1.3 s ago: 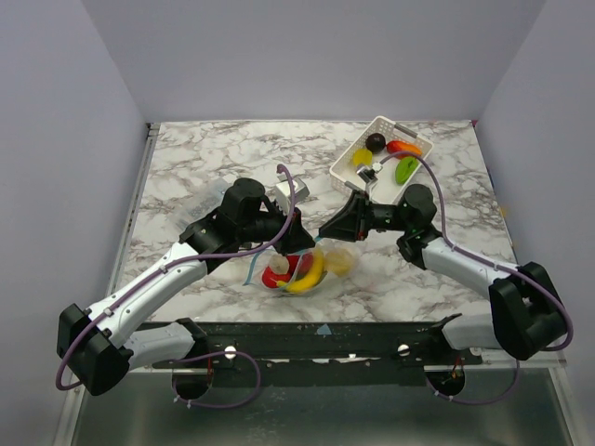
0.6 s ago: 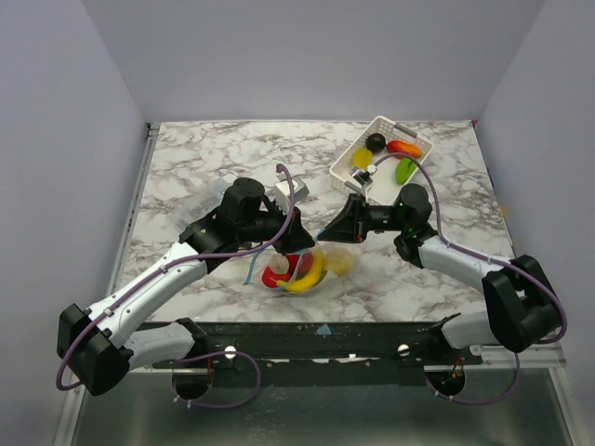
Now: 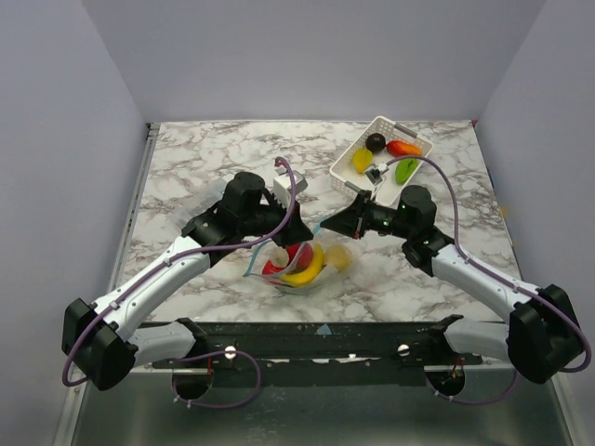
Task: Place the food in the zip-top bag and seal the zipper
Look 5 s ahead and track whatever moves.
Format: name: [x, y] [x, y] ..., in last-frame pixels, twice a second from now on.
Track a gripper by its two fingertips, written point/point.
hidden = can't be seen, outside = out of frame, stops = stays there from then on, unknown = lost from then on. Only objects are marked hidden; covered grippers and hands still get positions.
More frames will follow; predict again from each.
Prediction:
clear zip-top bag of food: [304, 263] [303, 265] [303, 266] [302, 267] [302, 269] [301, 267] [303, 257] [312, 245] [327, 238] [344, 234] [341, 237]
robot's left gripper: [312, 234]/[313, 236] [306, 241]/[307, 242] [310, 241]/[311, 243] [311, 243]/[312, 245] [311, 244]/[312, 246] [309, 241]/[310, 242] [309, 232]/[310, 233] [307, 231]/[308, 233] [305, 234]/[306, 235] [302, 241]/[303, 242] [297, 245]/[301, 248]
robot's right gripper: [323, 221]/[323, 221] [337, 206]/[337, 206] [320, 229]/[323, 218] [320, 240]/[318, 231] [317, 248]/[316, 243] [313, 238]/[313, 238] [321, 221]/[321, 221] [343, 207]/[343, 207] [362, 201]/[362, 201] [381, 201]/[381, 201] [374, 207]/[374, 207]

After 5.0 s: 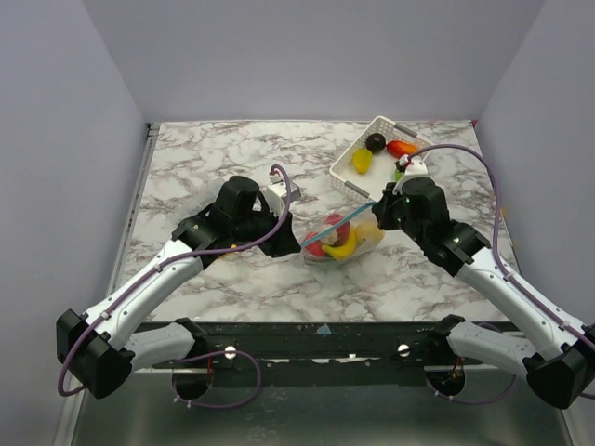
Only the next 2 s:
clear zip-top bag of food: [341, 237] [332, 233] [323, 230] stops
robot's left gripper: [298, 245]/[301, 247] [279, 231]/[293, 242] [268, 225]/[285, 236] [256, 218]/[279, 234] [204, 189]/[240, 207]
robot's right gripper: [376, 206]/[376, 206] [345, 204]/[345, 204] [318, 195]/[322, 194] [315, 191]/[334, 188] [369, 166]/[402, 159]

